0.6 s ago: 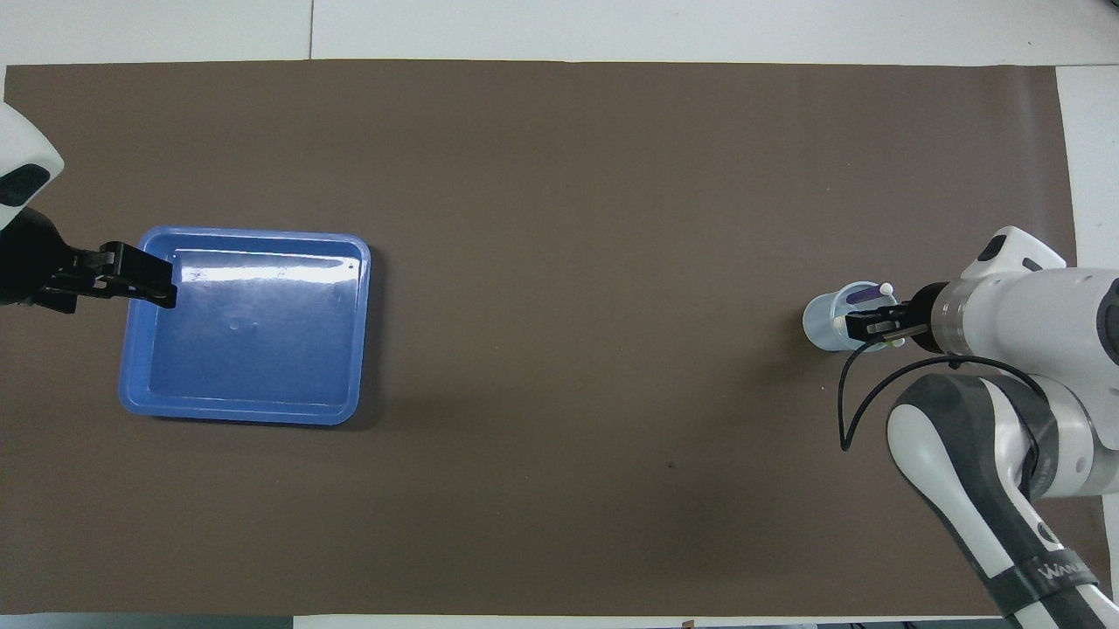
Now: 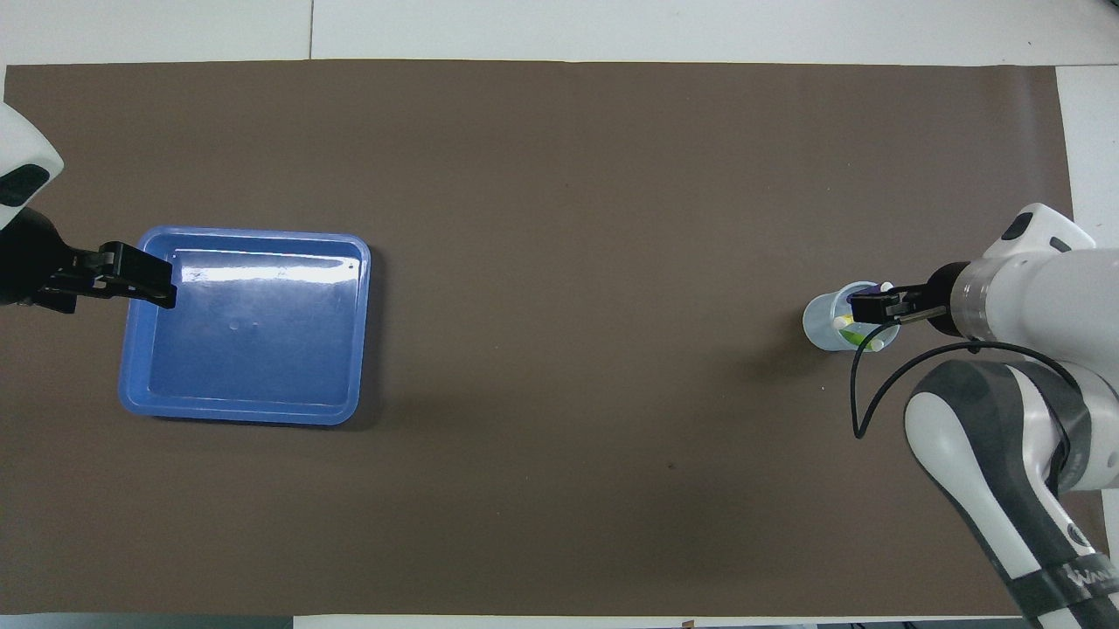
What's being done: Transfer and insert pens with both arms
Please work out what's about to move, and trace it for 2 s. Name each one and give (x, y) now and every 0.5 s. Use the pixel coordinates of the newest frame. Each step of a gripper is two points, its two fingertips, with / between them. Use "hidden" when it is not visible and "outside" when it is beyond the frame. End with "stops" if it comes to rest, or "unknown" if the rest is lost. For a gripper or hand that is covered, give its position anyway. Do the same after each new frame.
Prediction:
robot's right gripper: (932, 288)/(861, 302) (991, 274)/(908, 282) (1057, 255)/(959, 257) (1050, 267)/(951, 269) (1051, 273)/(952, 275)

